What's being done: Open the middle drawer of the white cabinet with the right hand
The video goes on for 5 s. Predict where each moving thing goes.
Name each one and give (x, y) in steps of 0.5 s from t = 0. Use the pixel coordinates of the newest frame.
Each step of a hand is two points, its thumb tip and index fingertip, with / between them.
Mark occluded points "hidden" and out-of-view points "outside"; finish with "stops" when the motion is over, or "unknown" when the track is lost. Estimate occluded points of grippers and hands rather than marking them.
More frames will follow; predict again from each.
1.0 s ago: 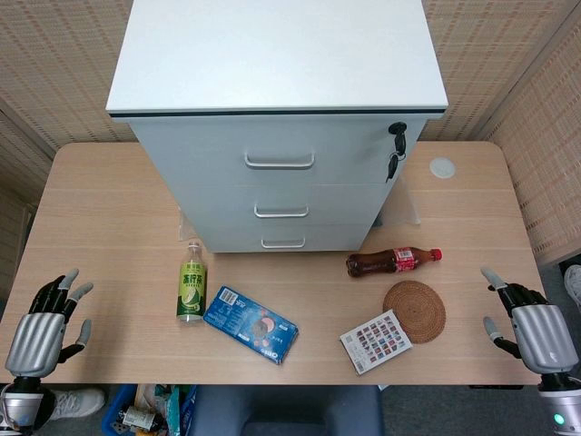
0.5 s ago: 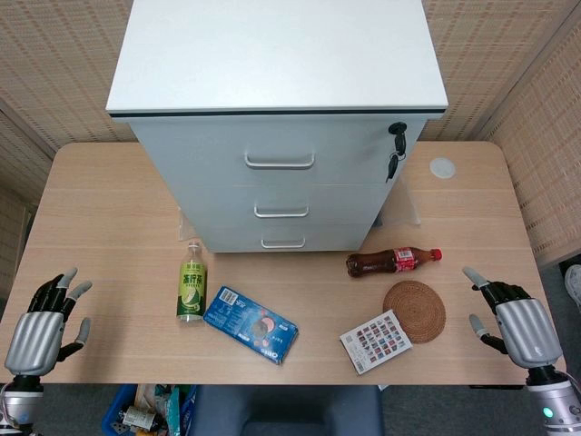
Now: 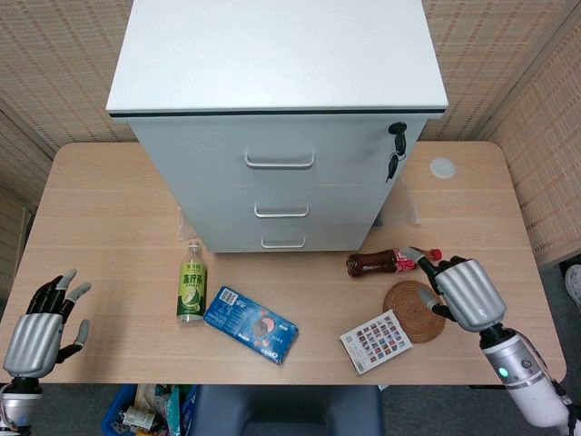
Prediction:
white middle drawer with handle: (281, 204) (281, 204) (281, 204) (281, 205) (281, 207) (281, 213) (281, 219) (281, 224) (281, 228) (281, 233) (281, 238)
right robot hand: (420, 291)/(402, 250) (368, 269)/(340, 228) (334, 253)/(302, 215) (318, 243)/(291, 211) (312, 242)/(287, 215) (314, 249)/(290, 225) (317, 262)/(292, 237) (316, 274)/(290, 251) (317, 283)/(290, 260) (319, 294)/(289, 270) (319, 303)/(287, 281)

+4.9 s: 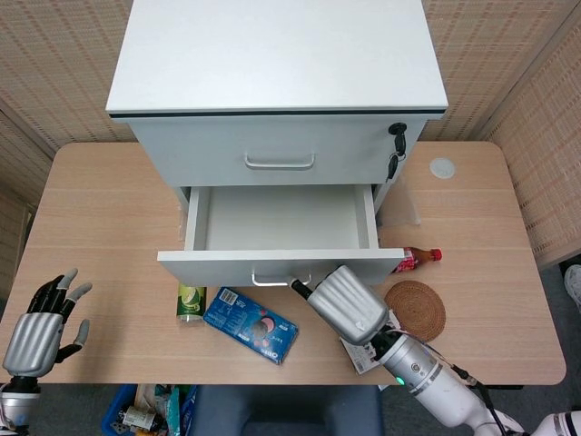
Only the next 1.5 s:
right robot hand: (319, 302)/(288, 279) (320, 307)/(282, 290) (360, 314)/(333, 287) (490, 298)/(477, 277)

